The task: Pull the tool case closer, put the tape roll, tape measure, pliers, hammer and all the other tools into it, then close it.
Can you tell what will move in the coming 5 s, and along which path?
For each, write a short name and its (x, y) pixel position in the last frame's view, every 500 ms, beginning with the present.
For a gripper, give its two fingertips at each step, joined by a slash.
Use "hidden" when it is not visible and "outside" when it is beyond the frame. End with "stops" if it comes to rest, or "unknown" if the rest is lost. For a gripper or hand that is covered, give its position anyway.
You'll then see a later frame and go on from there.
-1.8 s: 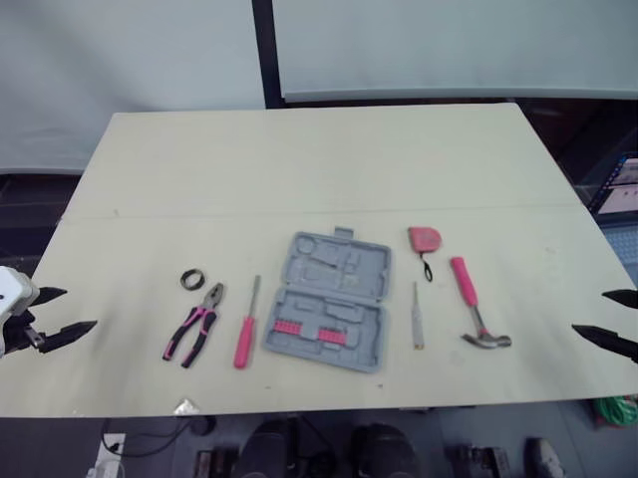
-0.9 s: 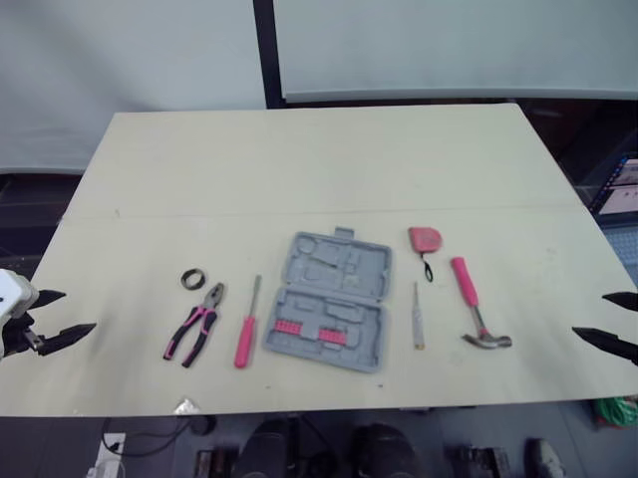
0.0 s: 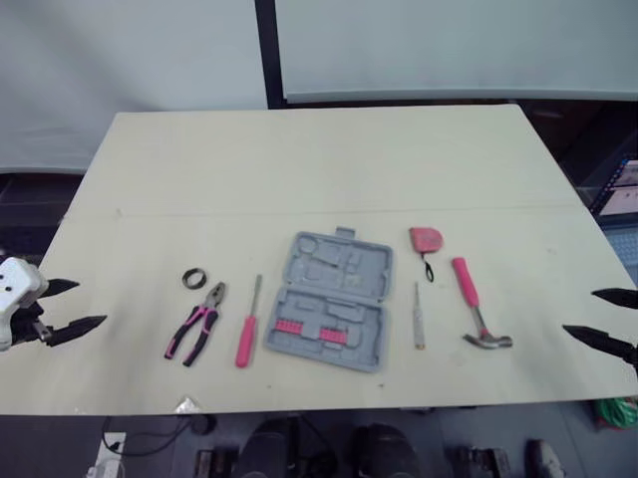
grey tool case: (332, 302) (332, 302) (332, 302) (332, 302) (332, 302) (334, 302) (335, 305) (334, 328) (334, 345) (336, 354) (336, 357)
left gripper: (81, 284)/(108, 317) (162, 266)/(172, 305) (222, 266)/(225, 294) (268, 273)/(267, 285) (281, 280)/(280, 284) (288, 282)/(287, 286) (292, 287)/(291, 290) (286, 318)/(285, 321) (285, 335)/(284, 338) (285, 346)/(284, 349) (285, 349)/(284, 352)
right gripper: (590, 293)/(561, 326) (520, 287)/(497, 326) (462, 294)/(449, 322) (414, 304)/(411, 316) (399, 306)/(398, 309) (389, 303)/(389, 306) (381, 302)/(381, 305) (381, 319)/(381, 322) (382, 336)/(382, 339) (383, 341)/(383, 344) (384, 347)/(384, 350)

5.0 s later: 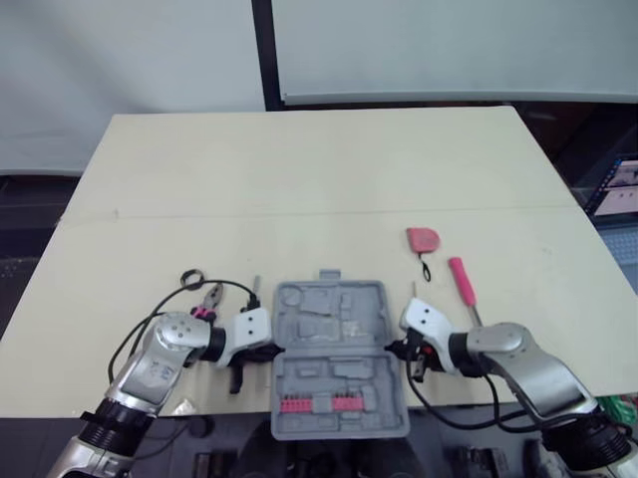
black tape roll: (192, 280) (192, 280) (192, 280) (192, 280) (191, 280) (186, 281) (186, 281) (192, 281) (220, 284) (247, 287) (278, 296)
left gripper: (285, 349)/(284, 352) (285, 350)/(284, 353) (198, 336)/(209, 354) (109, 325)/(132, 353) (54, 311)/(83, 336) (146, 269)/(147, 311) (181, 278)/(169, 314) (197, 280)/(191, 305) (224, 284)/(218, 304) (252, 287)/(245, 303) (283, 297)/(276, 308)
right gripper: (384, 347)/(384, 350) (384, 347)/(384, 350) (495, 327)/(480, 341) (593, 309)/(565, 333) (592, 292)/(560, 318) (419, 252)/(403, 293) (365, 263)/(351, 308) (368, 272)/(354, 321) (389, 284)/(376, 333) (410, 295)/(397, 344) (433, 308)/(421, 356)

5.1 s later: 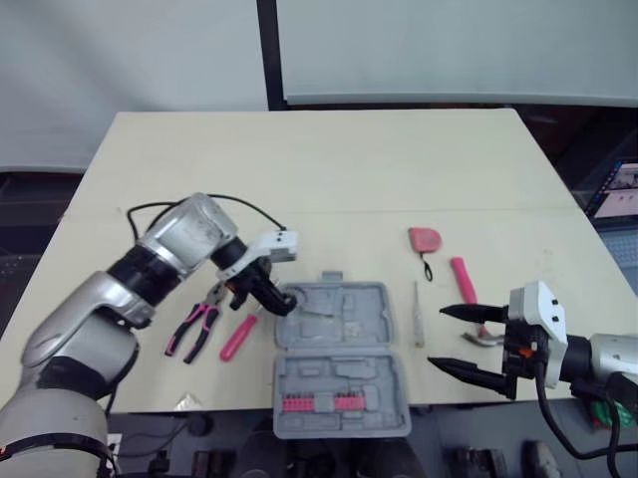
left gripper: (292, 304)/(284, 315) (302, 298)/(295, 308) (302, 298)/(295, 308) (298, 286)/(295, 304) (298, 280)/(298, 301) (304, 282)/(304, 300) (309, 284)/(310, 299) (311, 288)/(313, 299) (309, 293)/(311, 302) (307, 294)/(305, 305) (248, 267)/(258, 301)
right gripper: (439, 311)/(427, 358) (437, 307)/(423, 354) (438, 309)/(423, 355) (436, 303)/(420, 349) (434, 300)/(418, 346) (432, 300)/(416, 346) (430, 301)/(415, 346) (429, 301)/(414, 345) (430, 300)/(415, 344) (431, 298)/(416, 343) (460, 297)/(444, 340)

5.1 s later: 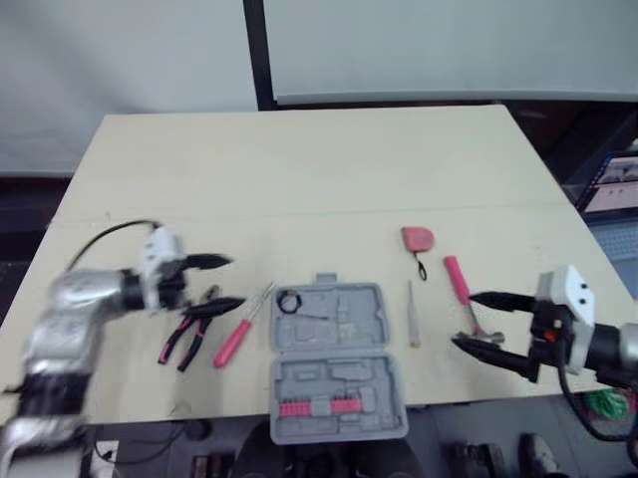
pink tape measure: (425, 240) (425, 240) (425, 240) (415, 236) (415, 236) (415, 236) (415, 236) (420, 255) (428, 287) (436, 326) (448, 314)
clear tester screwdriver: (417, 319) (417, 319) (417, 319) (410, 315) (410, 315) (410, 315) (410, 315) (410, 315) (413, 330) (418, 356) (421, 360)
left gripper: (233, 260)/(246, 300) (15, 348)/(57, 363) (110, 309)/(140, 341) (273, 267)/(279, 322) (303, 250)/(309, 305) (311, 244)/(317, 298) (313, 241)/(320, 295) (317, 251)/(320, 308) (317, 274)/(314, 334) (316, 303)/(304, 365) (317, 301)/(305, 363)
right gripper: (468, 297)/(451, 340) (610, 316)/(580, 345) (547, 292)/(517, 320) (420, 269)/(413, 271) (419, 259)/(404, 263) (419, 258)/(408, 262) (417, 258)/(412, 262) (431, 276)/(427, 280) (440, 309)/(436, 314) (445, 351)/(440, 356) (467, 338)/(462, 343)

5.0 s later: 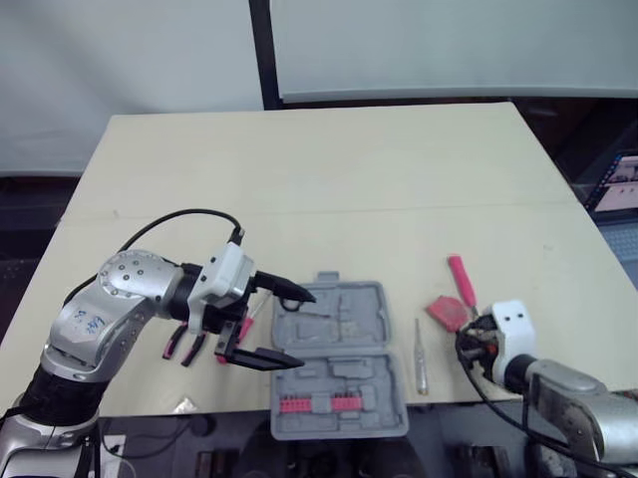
pink tape measure: (448, 314) (444, 344) (447, 356) (451, 369) (454, 379) (454, 379) (454, 379) (454, 379) (454, 377) (443, 365) (395, 320)
clear tester screwdriver: (421, 360) (423, 360) (424, 367) (426, 375) (428, 381) (428, 381) (428, 381) (428, 381) (427, 381) stops
left gripper: (317, 301)/(305, 363) (320, 300)/(307, 363) (320, 311)/(304, 377) (319, 322)/(301, 390) (319, 330)/(299, 400) (319, 327)/(300, 397) (319, 326)/(301, 395) (319, 326)/(302, 394) (318, 324)/(300, 393) (309, 315)/(296, 379) (290, 294)/(286, 349)
right gripper: (467, 338)/(462, 343) (458, 368)/(452, 374) (466, 361)/(459, 382) (475, 354)/(466, 389) (478, 348)/(472, 396) (459, 349)/(472, 404) (449, 350)/(458, 404) (445, 350)/(453, 404) (443, 353)/(452, 403) (436, 345)/(444, 387) (392, 301)/(396, 341)

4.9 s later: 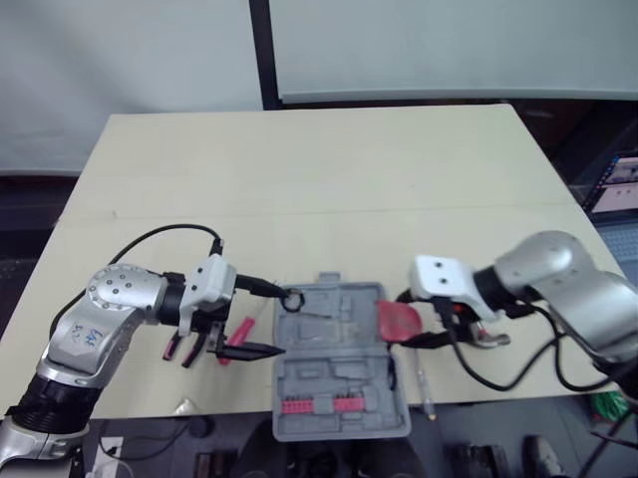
pink tape measure: (399, 322) (381, 313) (365, 305) (360, 299) stops
left gripper: (291, 295)/(286, 351) (288, 290)/(285, 343) (286, 285)/(285, 337) (288, 284)/(287, 336) (288, 284)/(288, 336) (288, 282)/(288, 334) (261, 284)/(269, 330) (216, 287)/(238, 323) (155, 300)/(190, 325) (31, 349)/(74, 361) (126, 330)/(159, 348)
right gripper: (395, 302)/(400, 344) (381, 296)/(383, 330) (369, 291)/(367, 319) (367, 280)/(367, 304) (359, 283)/(358, 305) (357, 285)/(355, 305) (392, 286)/(385, 308) (451, 286)/(434, 314) (517, 291)/(492, 322) (616, 315)/(582, 340) (511, 268)/(492, 307)

